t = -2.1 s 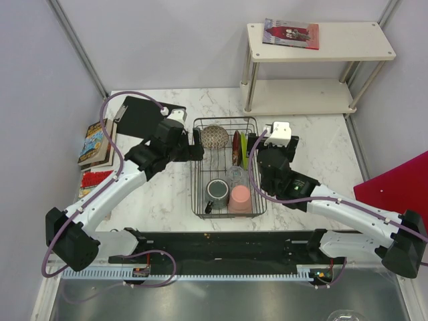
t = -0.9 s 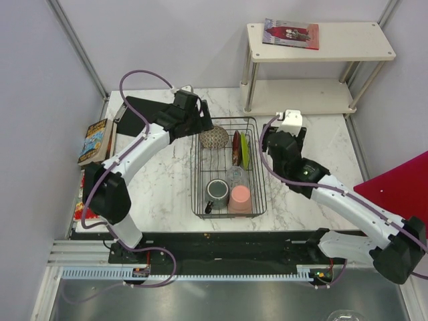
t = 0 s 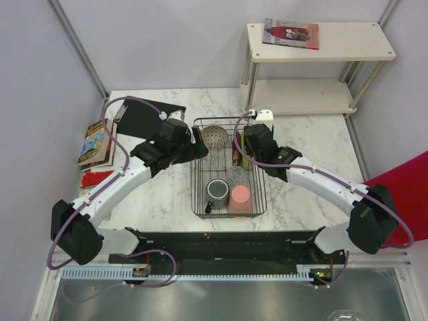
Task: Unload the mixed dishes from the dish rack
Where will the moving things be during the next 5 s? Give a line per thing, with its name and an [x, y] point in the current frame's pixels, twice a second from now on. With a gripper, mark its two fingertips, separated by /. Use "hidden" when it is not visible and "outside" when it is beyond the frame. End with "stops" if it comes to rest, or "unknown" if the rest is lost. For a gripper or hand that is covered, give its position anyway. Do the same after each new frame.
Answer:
green plate: [244, 150] [244, 150] [244, 150] hidden hidden [246, 137] [262, 130] [293, 138] [303, 143] stops
robot's left gripper: [187, 156]/[207, 151] [190, 158]/[210, 153] [190, 160]/[210, 156] [190, 163]/[210, 158] [189, 163]/[209, 159] [189, 164]/[209, 160] [190, 168]/[210, 164] [193, 173]/[212, 169] [196, 176]/[214, 172] stops
robot's right gripper: [248, 142]/[261, 141] [242, 148]/[255, 147] [240, 155]/[252, 153] [247, 155]/[254, 154] [248, 151]/[251, 151] [254, 139]/[257, 139] [276, 132]/[278, 132] [309, 146]/[310, 148] [310, 151]/[311, 152] [306, 143]/[313, 154] [303, 139]/[318, 156]

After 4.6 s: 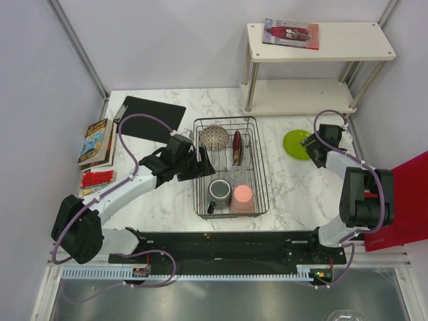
red floral plate: [237, 148] [237, 148] hidden hidden hidden hidden hidden hidden hidden hidden [284, 122]
robot's right gripper: [305, 144]/[315, 158] [292, 134]/[309, 148] [244, 132]/[264, 130] [242, 140]/[260, 136] [238, 144]/[255, 139] [233, 144]/[250, 139] [231, 141]/[249, 136] [236, 147]/[247, 144] [241, 148]/[245, 147] [241, 145]/[244, 144] [255, 129]/[257, 129]

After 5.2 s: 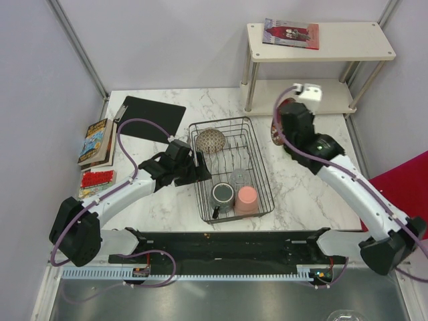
red floral plate: [284, 122] [296, 146] [301, 141] [299, 144] [301, 147] stops
robot's left gripper: [192, 181]/[210, 176] [192, 181]/[211, 177] [194, 184]/[211, 179] [193, 184]/[211, 180] [193, 185]/[211, 180] [193, 185]/[211, 180] [191, 185]/[209, 181] [192, 187]/[207, 183] [193, 183]/[206, 180] [188, 177]/[205, 173] [179, 169]/[198, 164]
robot's right gripper: [296, 119]/[298, 119] [309, 150]/[310, 152] [312, 146]/[313, 147] [310, 152]/[310, 153] [307, 145]/[315, 159] [306, 132]/[318, 149] [265, 141]/[285, 147] [252, 161]/[268, 163] [256, 169]/[257, 169] [244, 169]/[262, 169] [242, 154]/[265, 151]

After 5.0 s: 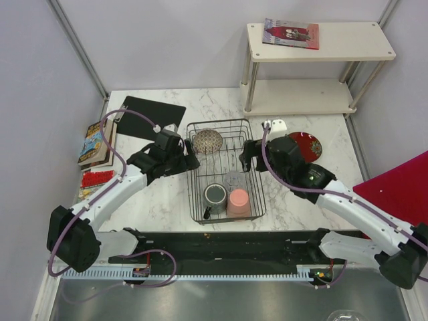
pink cup: [239, 203] [239, 203] [239, 203] [237, 198] [237, 174] [245, 156] [225, 147] [209, 147] [195, 134] [165, 118] [156, 108]
robot's left gripper: [179, 169]/[198, 164] [179, 169]/[198, 164] [178, 171]/[198, 166] [178, 173]/[197, 168] [178, 170]/[196, 165] [196, 156]/[206, 154] [203, 155]/[207, 156] [204, 155]/[206, 155] [197, 139]/[198, 139] [166, 115]/[166, 114] [162, 103]/[163, 102]
robot's right gripper: [240, 157]/[262, 152] [228, 196]/[248, 182] [229, 203]/[246, 192] [227, 197]/[242, 187] [238, 167]/[256, 159] [254, 145]/[266, 146] [235, 140]/[240, 140] [223, 147]/[227, 148] [228, 140]/[241, 142] [249, 145]/[269, 150] [251, 148]/[272, 151]

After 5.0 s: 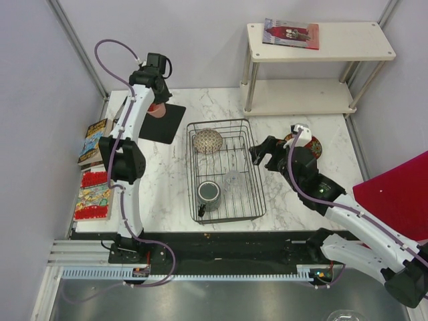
pink cup: [156, 107] [153, 123] stops
clear glass: [233, 182] [233, 182] [233, 182] hidden hidden [234, 178] [235, 162] [235, 150] [232, 142] [227, 141] [225, 140]
robot's left gripper: [162, 103]/[163, 103] [161, 119]/[161, 118] [159, 124]/[167, 121] [160, 92]/[177, 84] [180, 128]/[202, 124] [175, 136]/[196, 132] [175, 138]/[196, 134] [197, 136]/[204, 133] [207, 141]/[209, 140] [211, 143]/[213, 142] [211, 146]/[215, 145]
robot's right gripper: [251, 148]/[272, 151] [249, 151]/[270, 154] [247, 152]/[268, 155] [238, 161]/[259, 159] [224, 182]/[244, 173] [228, 185]/[244, 178] [230, 168]/[247, 161] [244, 148]/[250, 148] [237, 143]/[236, 143] [222, 140]/[222, 139] [234, 141]/[236, 136]

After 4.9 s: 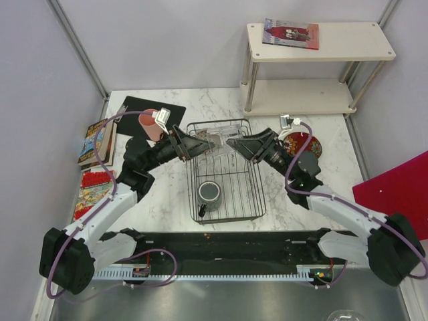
clear glass: [224, 140] [228, 140] [231, 141] [232, 142] [229, 142] [217, 147] [218, 146] [205, 133] hidden [154, 140] [158, 147]
robot's left gripper: [210, 144]/[214, 143] [210, 147]/[214, 145] [208, 146]/[213, 145] [209, 143]/[214, 143] [214, 145]/[218, 145] [219, 149]/[223, 149] [218, 149]/[220, 149] [213, 142]/[213, 142] [175, 124]/[176, 124] [160, 136]/[161, 136] [166, 150]/[167, 150]
robot's right gripper: [228, 141]/[230, 138] [231, 144]/[234, 141] [234, 143]/[236, 140] [242, 142]/[246, 143] [234, 142]/[236, 142] [219, 148]/[222, 147] [221, 148]/[224, 147] [222, 148]/[234, 147] [248, 145]/[269, 148] [250, 149]/[272, 151] [249, 151]/[270, 153]

